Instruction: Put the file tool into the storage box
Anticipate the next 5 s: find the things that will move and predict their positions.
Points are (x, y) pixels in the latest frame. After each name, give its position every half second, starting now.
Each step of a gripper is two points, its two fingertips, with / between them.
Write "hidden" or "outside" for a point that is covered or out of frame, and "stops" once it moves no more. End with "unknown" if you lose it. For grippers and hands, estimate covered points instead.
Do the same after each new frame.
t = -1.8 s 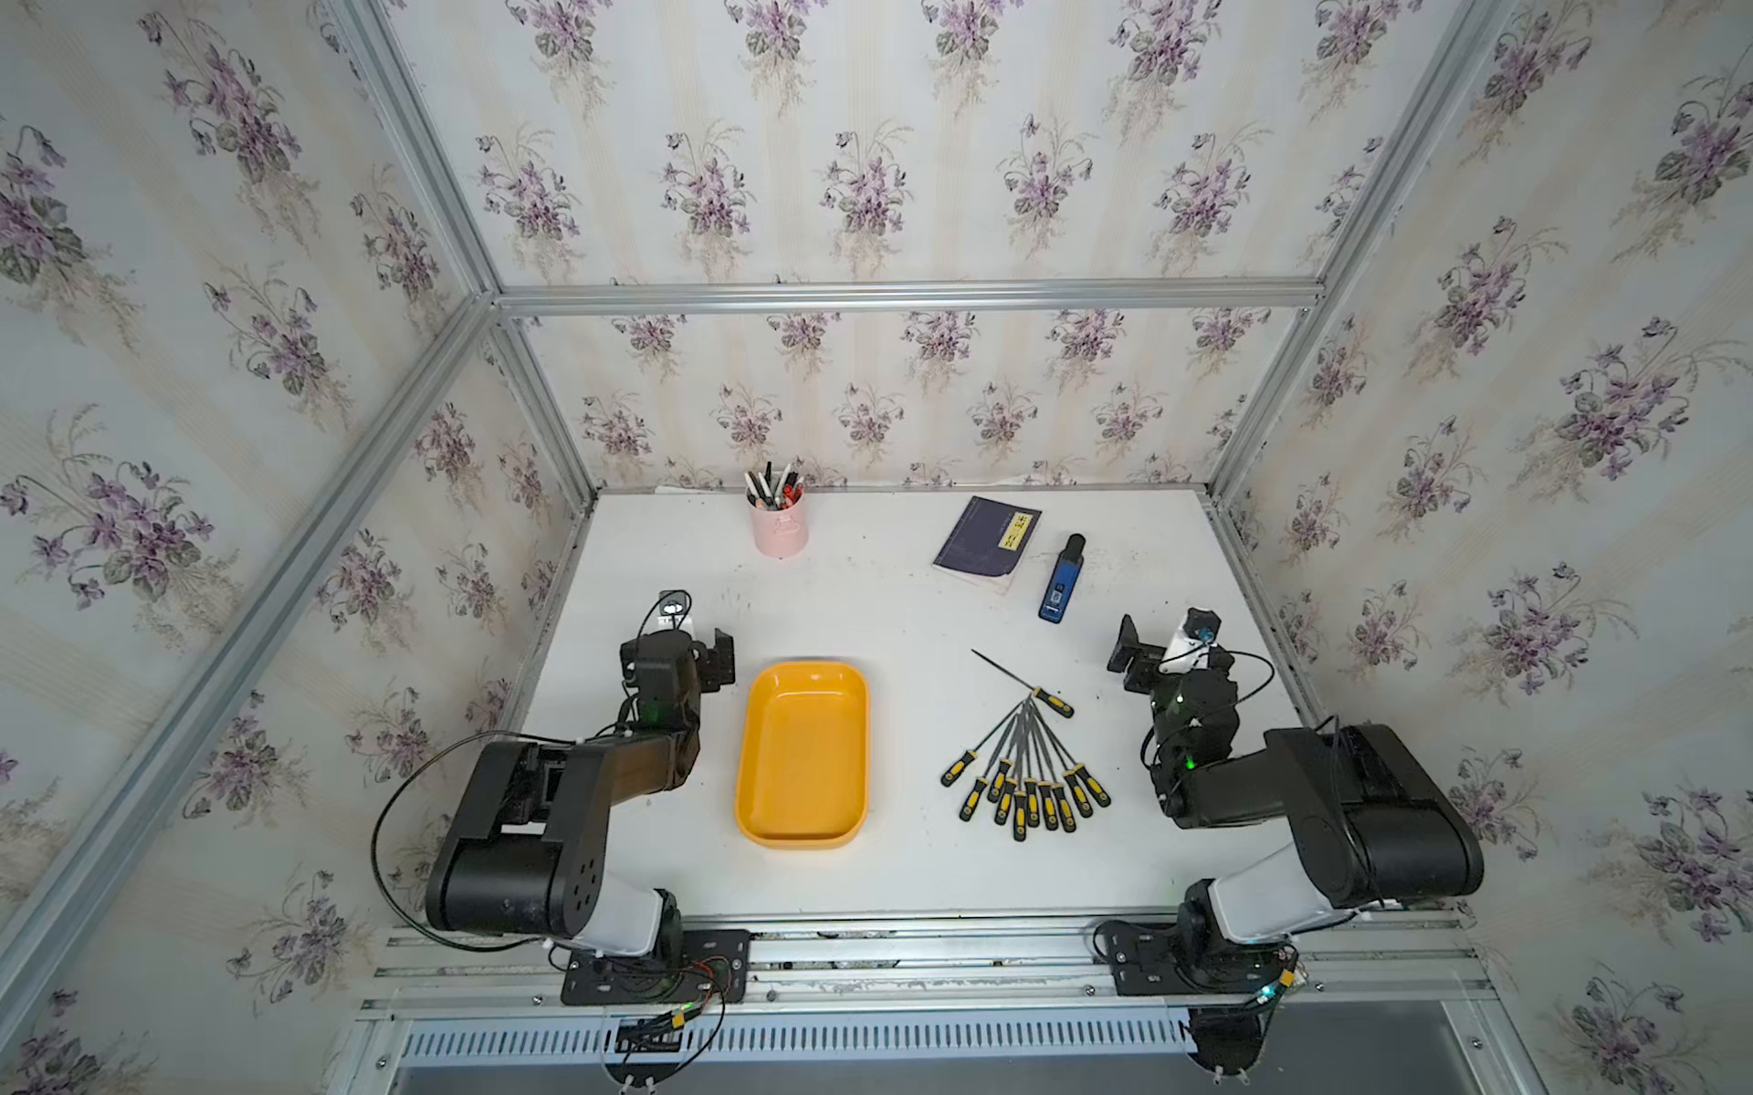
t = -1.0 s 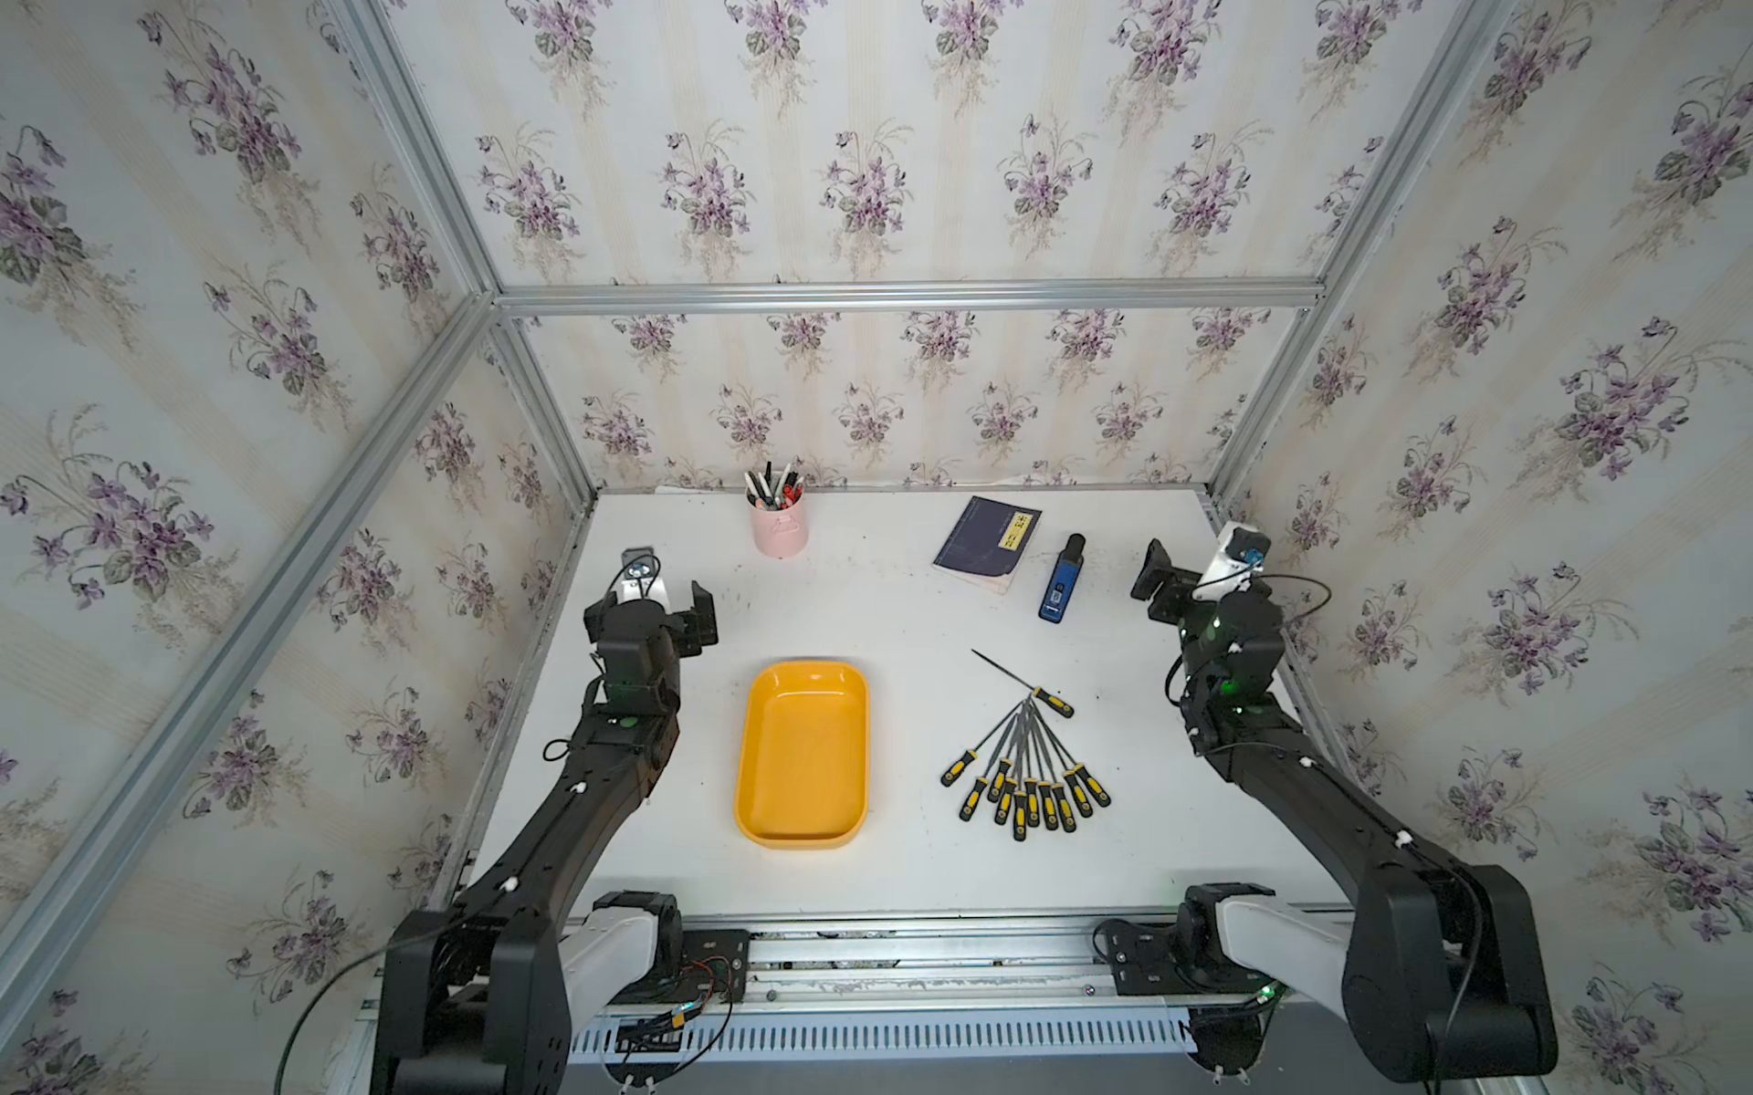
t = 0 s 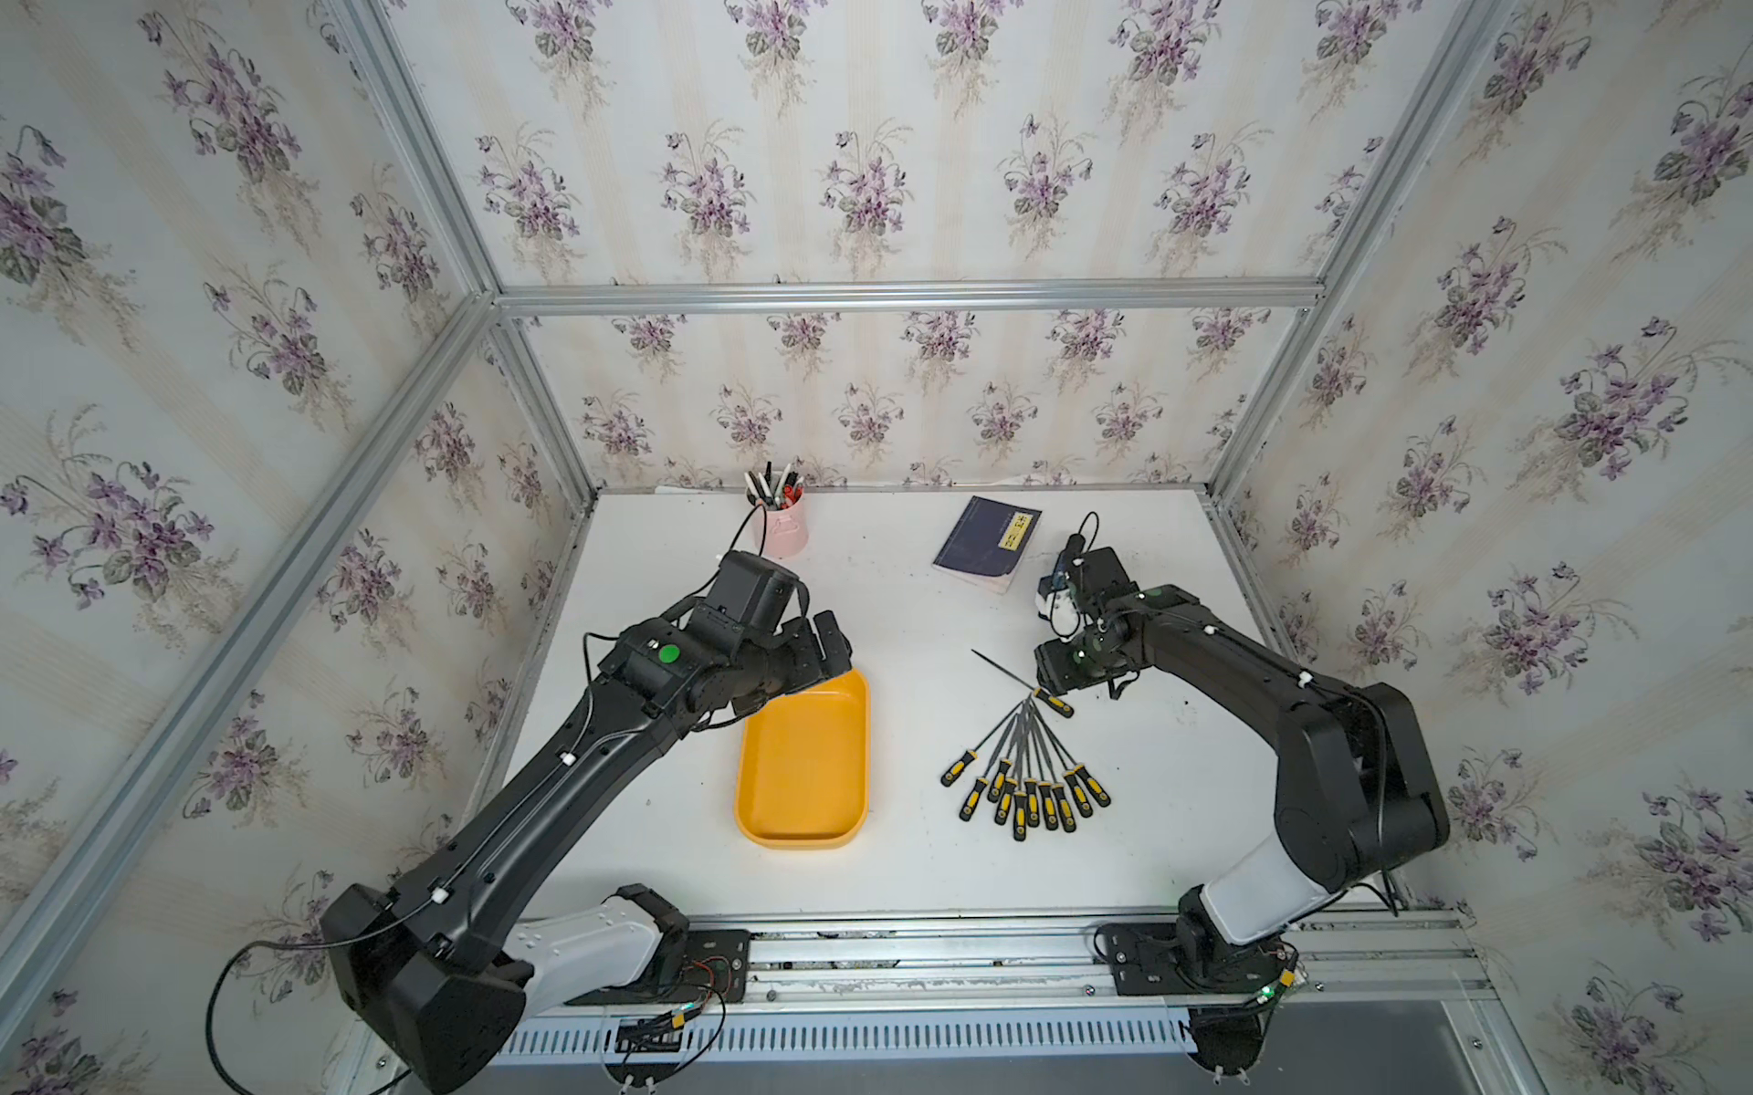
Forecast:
file with black and yellow handle: (1027, 684) (1027, 684) (1031, 677) (1041, 668) (1028, 646) (1006, 640) (985, 648) (977, 652) (967, 652) (950, 654) (898, 679)
robot's left gripper: (779, 677)/(846, 647) (795, 675)/(862, 647) (798, 675)/(864, 648) (800, 672)/(866, 646) (871, 630)/(930, 599) (947, 616)/(996, 588) (951, 614)/(984, 596) (962, 602)/(962, 602) (951, 604)/(952, 603) (936, 595)/(937, 595) (905, 591)/(906, 591)
robot's right gripper: (1041, 681)/(1076, 670) (1042, 696)/(1070, 686) (1042, 701)/(1064, 694) (1047, 695)/(1056, 691) (1039, 641)/(1049, 638) (997, 676)/(1007, 674) (988, 678)/(997, 675) (981, 685)/(990, 682) (973, 685)/(983, 683) (960, 694)/(989, 687) (955, 680)/(992, 670)

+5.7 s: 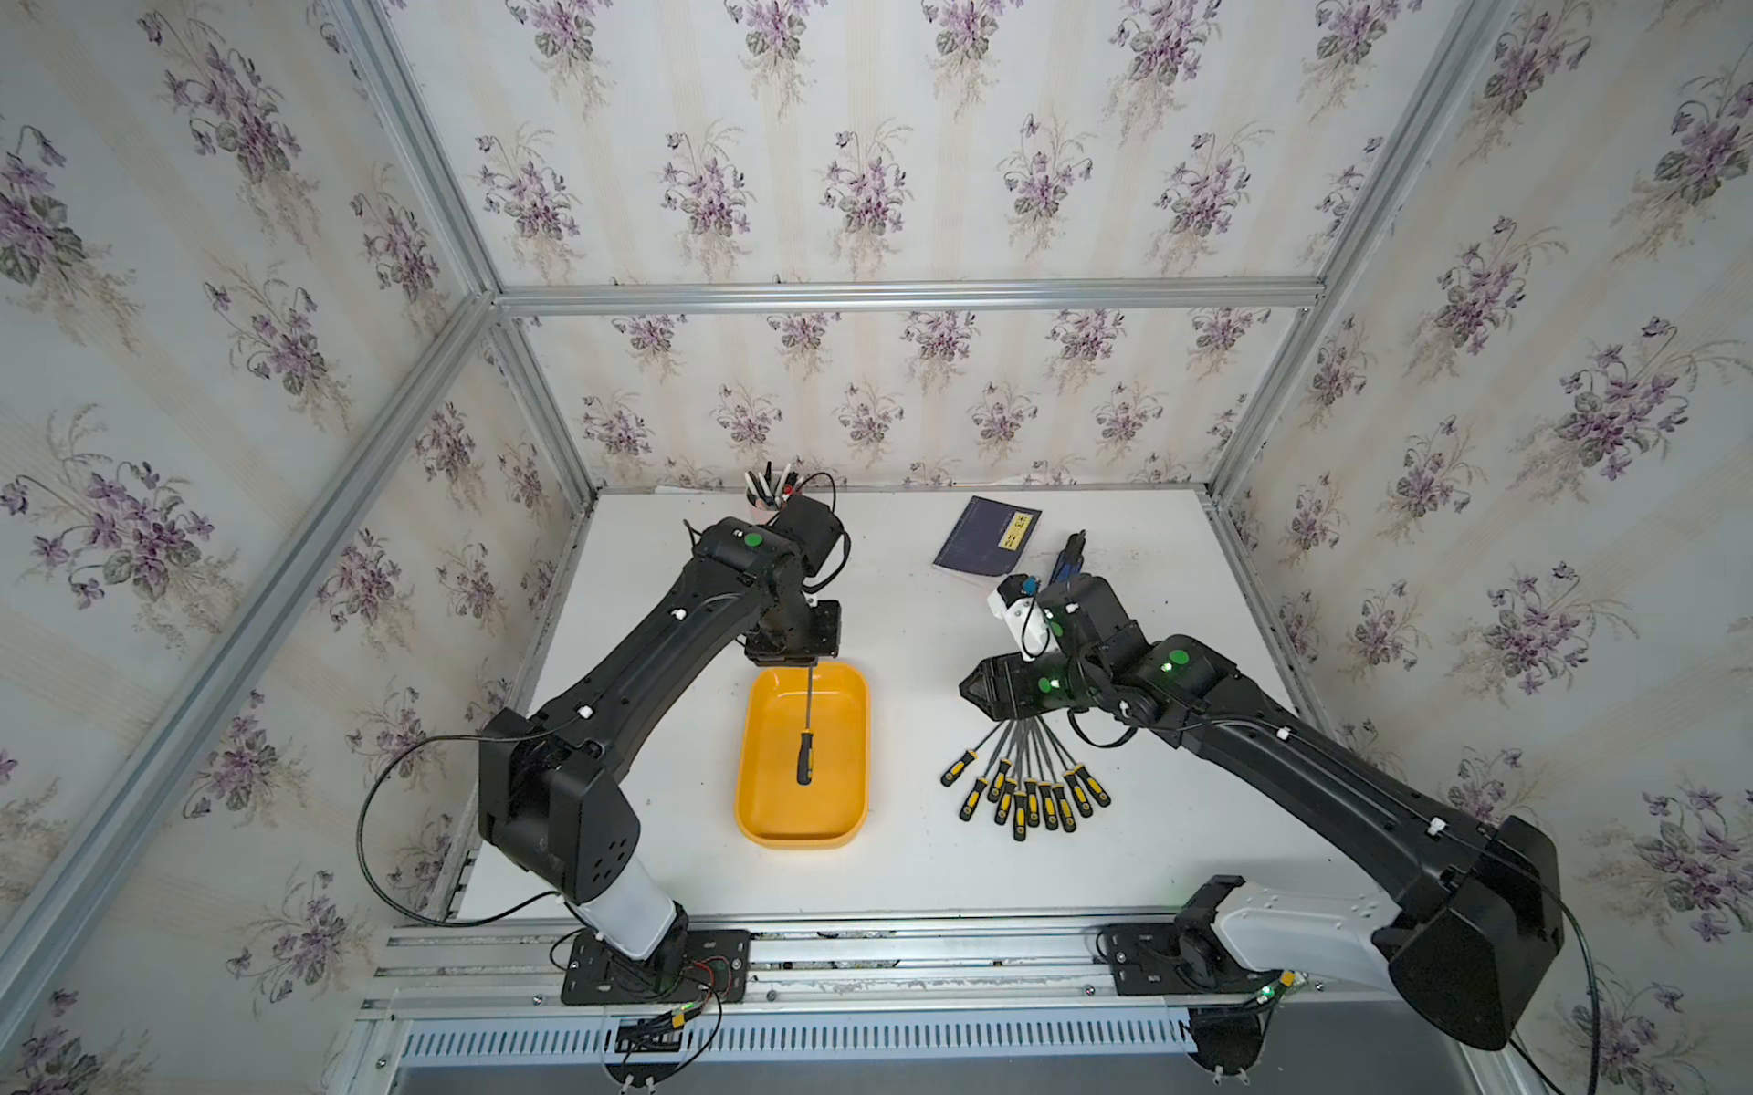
file with black and yellow handle: (808, 725) (783, 763) (777, 779) (774, 782) (773, 785) stops
robot's left gripper: (813, 662)/(815, 662) (789, 703)/(790, 704) (784, 723)/(786, 723) (782, 730)/(783, 730) (779, 737)/(781, 737) (772, 745)/(775, 745) (765, 729)/(781, 730) (808, 664)/(843, 664) (851, 682)/(884, 682) (861, 677)/(894, 678) (864, 670)/(897, 671)
robot's right gripper: (962, 690)/(1000, 681) (964, 700)/(1001, 691) (962, 703)/(997, 695) (962, 711)/(998, 703) (967, 723)/(1003, 716) (973, 716)/(1011, 711) (988, 712)/(1029, 710) (1087, 749)/(1134, 763) (1082, 776)/(1125, 789) (1081, 782)/(1112, 791) (1081, 785)/(1107, 792)

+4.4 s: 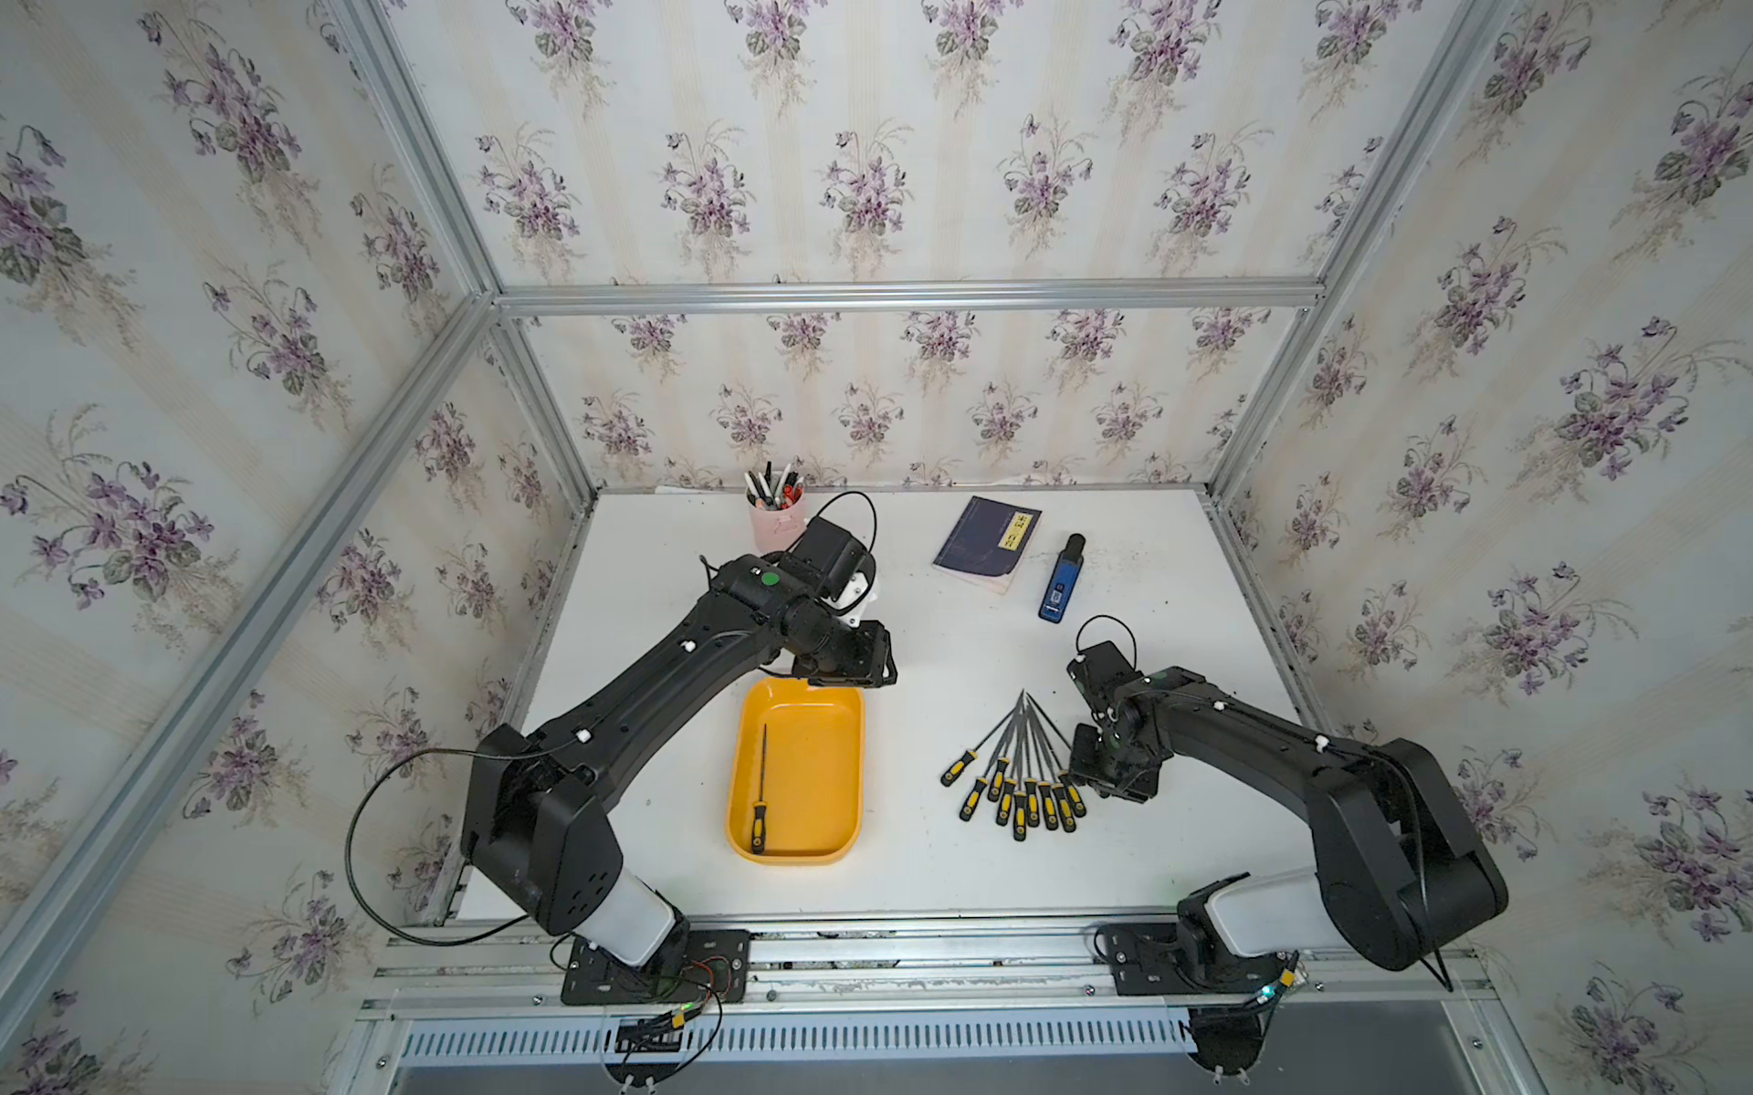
file with black and yellow handle: (1071, 747) (1071, 742) (1080, 736) (1077, 726) (1037, 690) (997, 654) (978, 665) (959, 679) (947, 686) (895, 694) (810, 730)
robot's left gripper: (860, 678)/(893, 678) (864, 670)/(897, 671) (862, 671)/(894, 672) (863, 661)/(895, 661) (919, 614)/(944, 603) (954, 606)/(982, 591) (957, 617)/(984, 605) (955, 624)/(967, 620) (951, 626)/(953, 626) (912, 625)/(913, 625) (811, 668)/(813, 667)
robot's right gripper: (1079, 781)/(1114, 792) (1080, 783)/(1108, 790) (1082, 786)/(1097, 790) (1075, 755)/(1087, 758) (1036, 695)/(1045, 698) (984, 706)/(992, 708) (965, 715)/(973, 717) (949, 726)/(958, 728) (939, 733)/(947, 735) (914, 716)/(965, 724) (926, 713)/(980, 721)

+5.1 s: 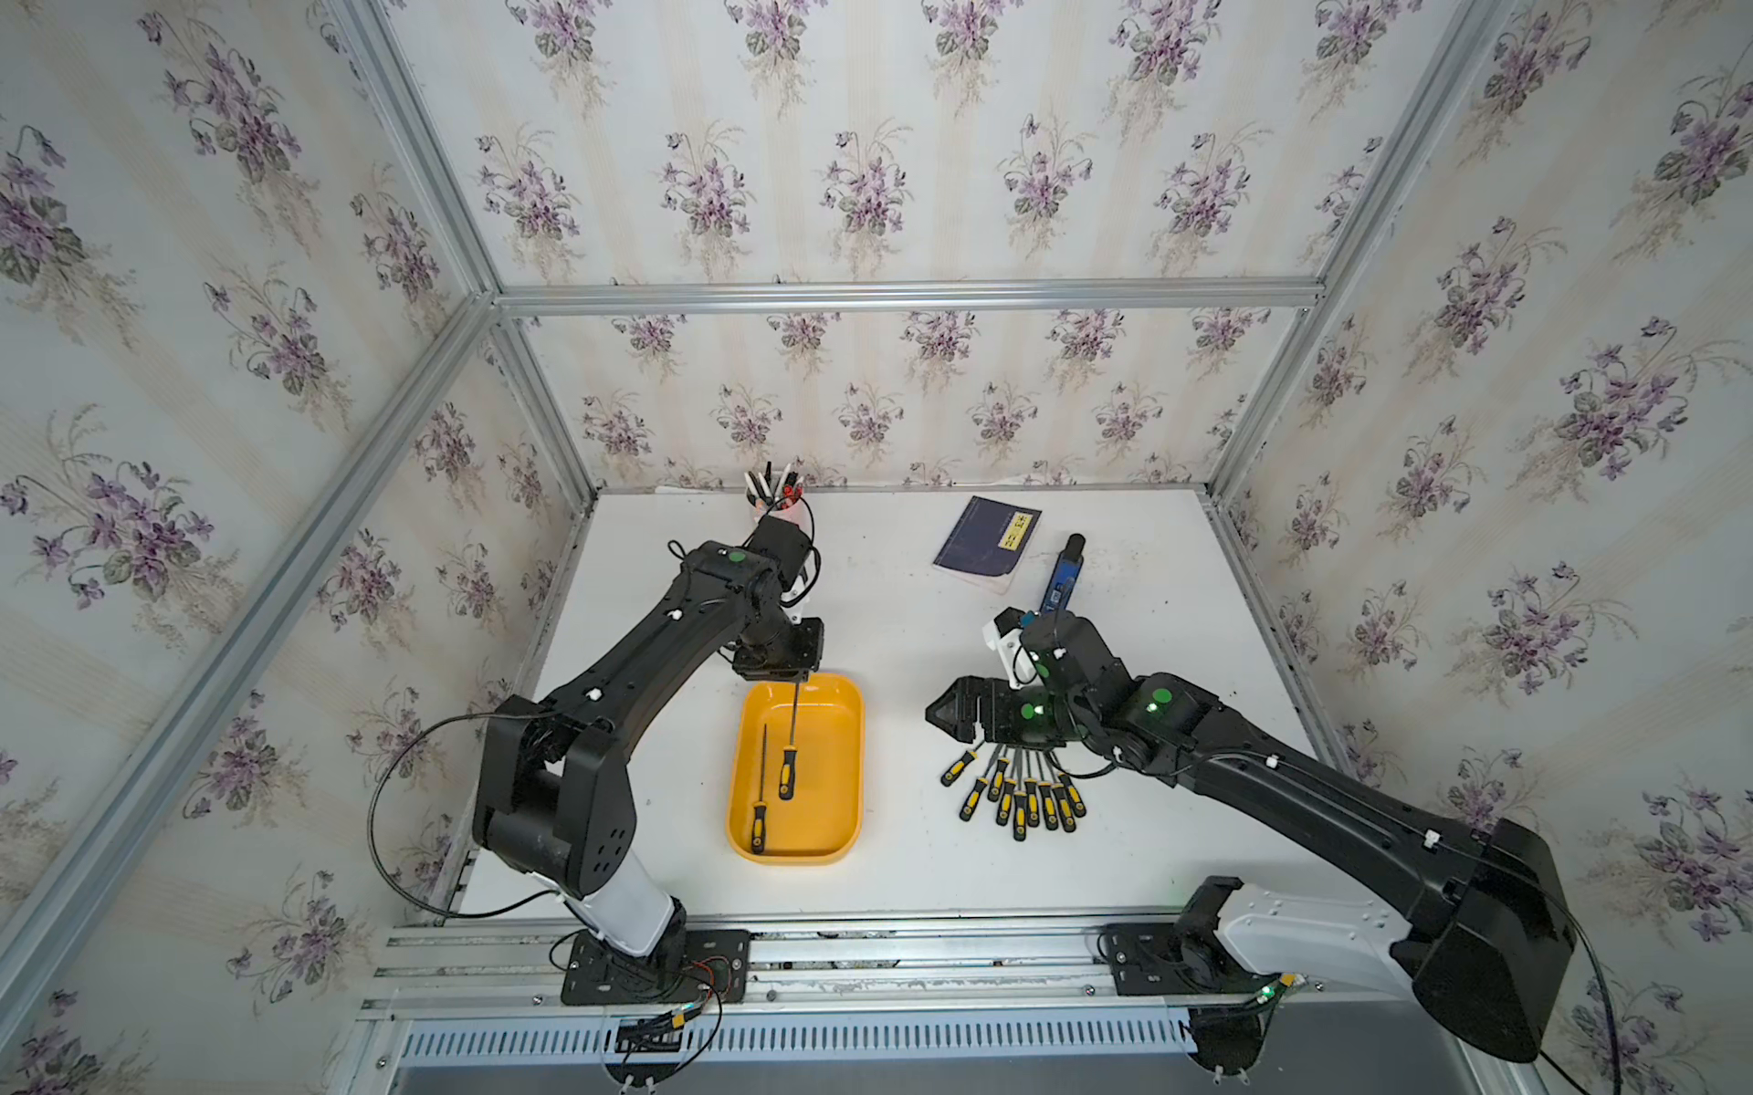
file with black and yellow handle: (792, 739) (782, 766) (778, 785) stops
robot's left gripper: (803, 678)/(805, 678) (790, 713)/(792, 712) (786, 729)/(788, 729) (785, 740)/(787, 740) (785, 744)/(787, 744) (776, 735)/(796, 734) (788, 667)/(822, 665) (813, 664)/(847, 663) stops
robot's right gripper: (928, 715)/(982, 723) (940, 724)/(994, 734) (945, 730)/(1001, 740) (948, 728)/(1004, 739) (955, 728)/(1012, 740) (974, 727)/(1033, 742) (1060, 745)/(1112, 775) (1066, 782)/(1103, 801) stops

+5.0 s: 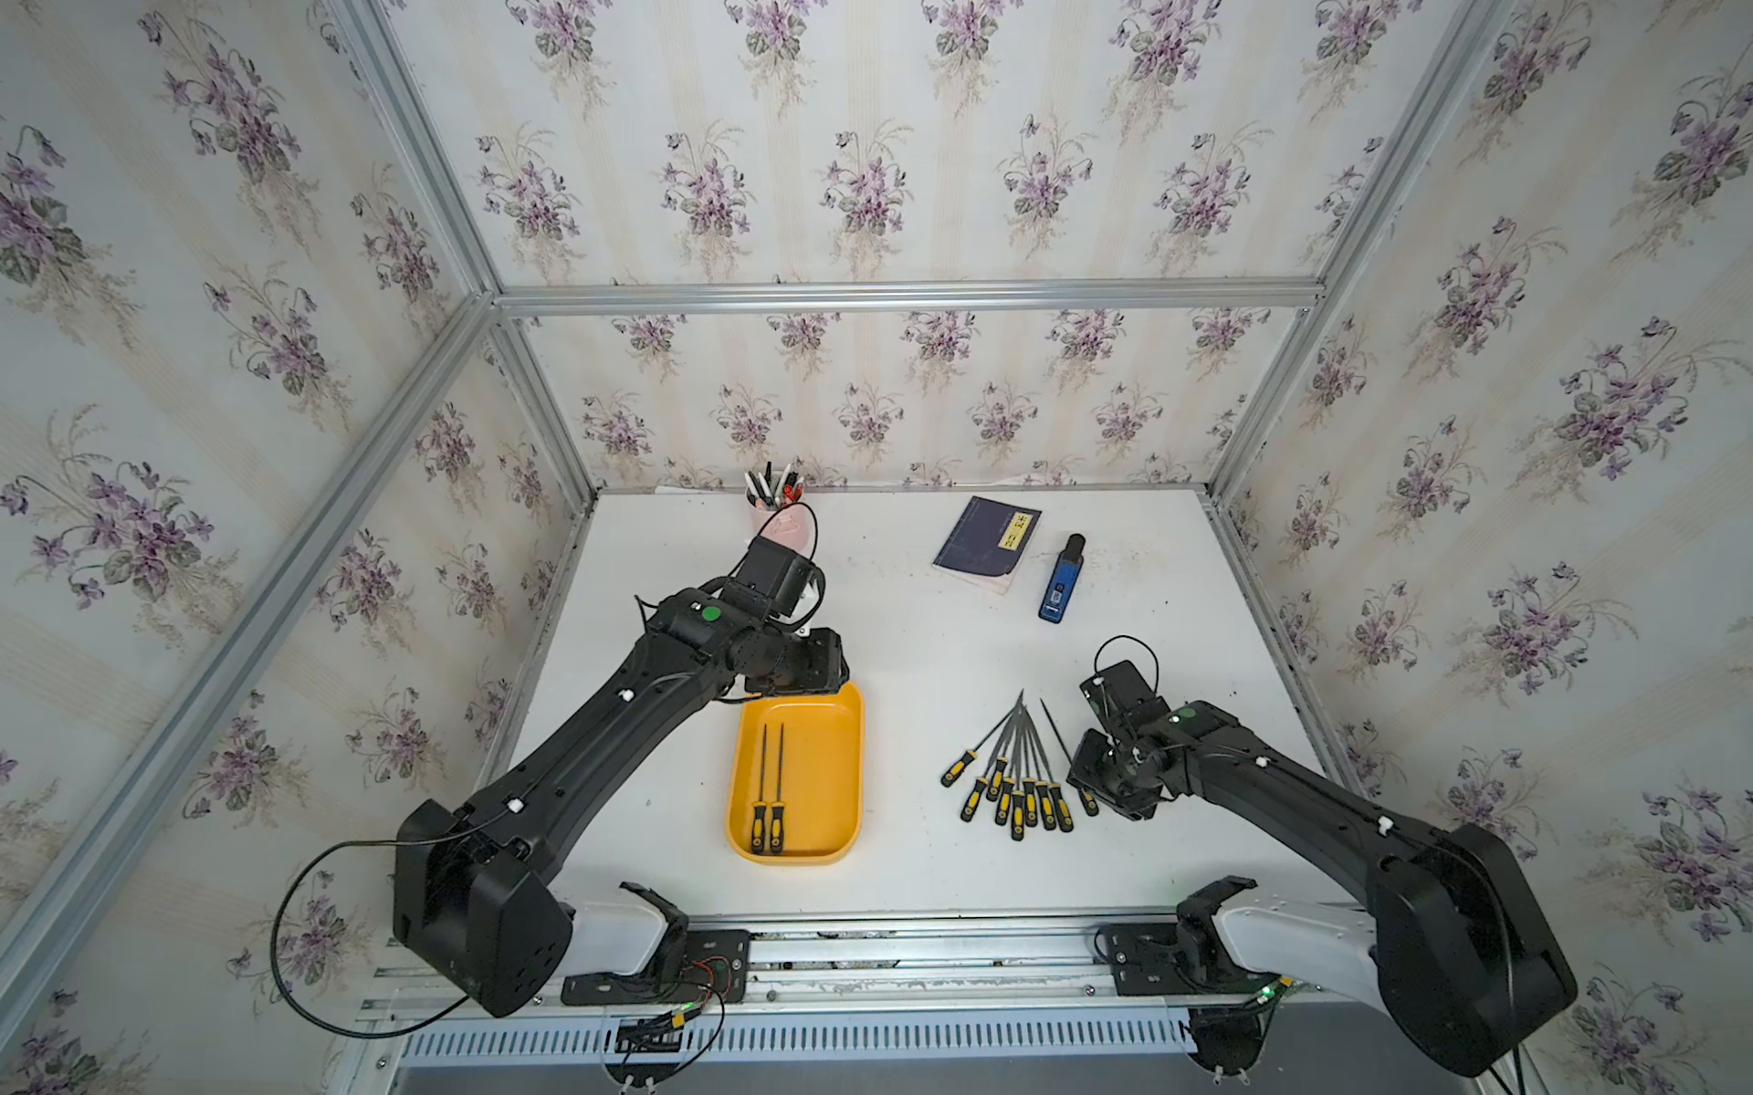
file with black and yellow handle: (1071, 758) (1076, 758) (1084, 752) (1068, 712) (1008, 655) (947, 669) (918, 683) (907, 691) (888, 700) (835, 712) (802, 753)
robot's left gripper: (813, 677)/(846, 675) (812, 682)/(846, 679) (812, 676)/(846, 675) (835, 644)/(869, 641) (908, 609)/(933, 598) (915, 614)/(940, 603) (903, 623)/(929, 613) (897, 621)/(910, 617) (892, 623)/(894, 623) (835, 631)/(837, 630) (794, 685)/(796, 685)
robot's right gripper: (1073, 779)/(1105, 798) (1076, 790)/(1102, 802) (1087, 798)/(1098, 802) (1061, 729)/(1071, 733) (984, 707)/(991, 709) (937, 706)/(945, 707) (912, 722)/(919, 723) (903, 733)/(910, 733) (889, 736)/(905, 736) (888, 724)/(932, 725) (906, 726)/(953, 727)

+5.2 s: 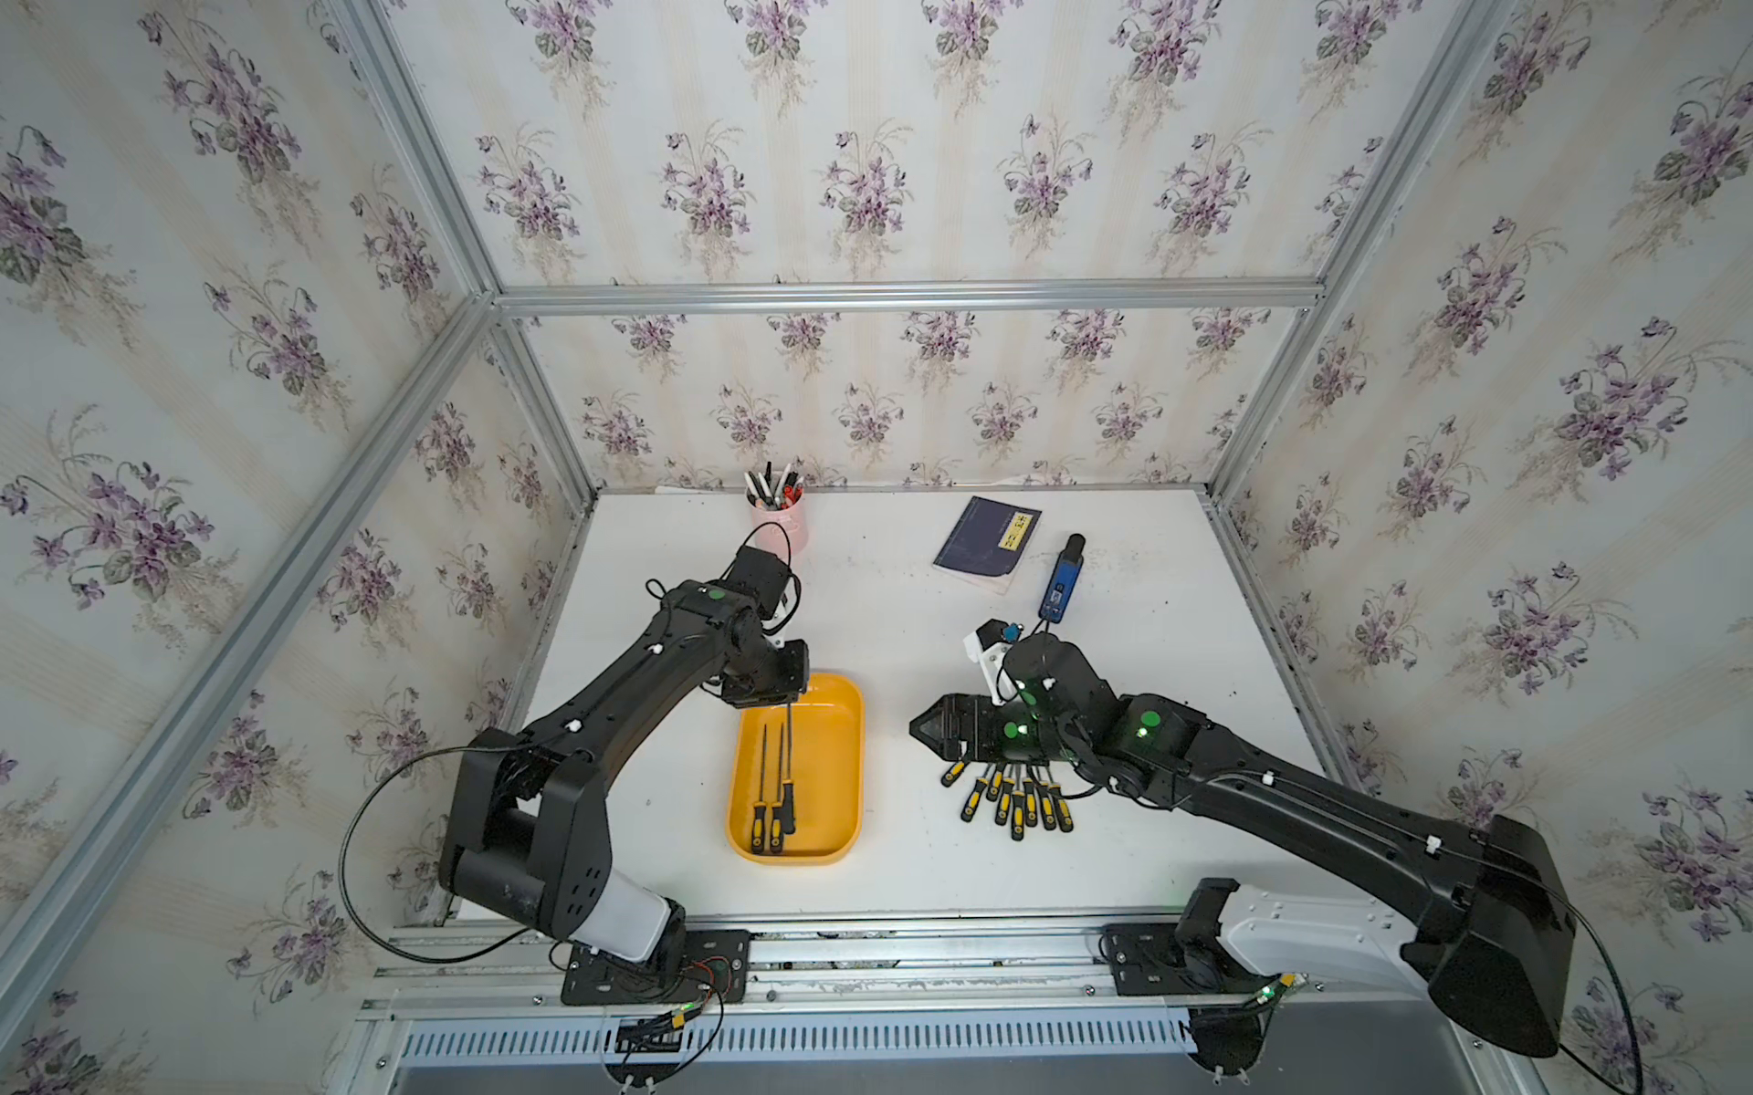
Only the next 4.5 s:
robot's left gripper: (794, 698)/(795, 698) (796, 723)/(798, 723) (798, 730)/(800, 730) (800, 735)/(801, 735) (792, 731)/(803, 730) (797, 657)/(835, 653) (831, 640)/(870, 637) (843, 641)/(883, 638) stops
robot's right gripper: (912, 728)/(958, 731) (913, 734)/(961, 737) (914, 734)/(963, 738) (921, 737)/(969, 742) (930, 733)/(979, 739) (1023, 722)/(1071, 749) (1048, 792)/(1092, 812) (1042, 792)/(1074, 805) (1051, 796)/(1086, 812) (1061, 819)/(1097, 835)

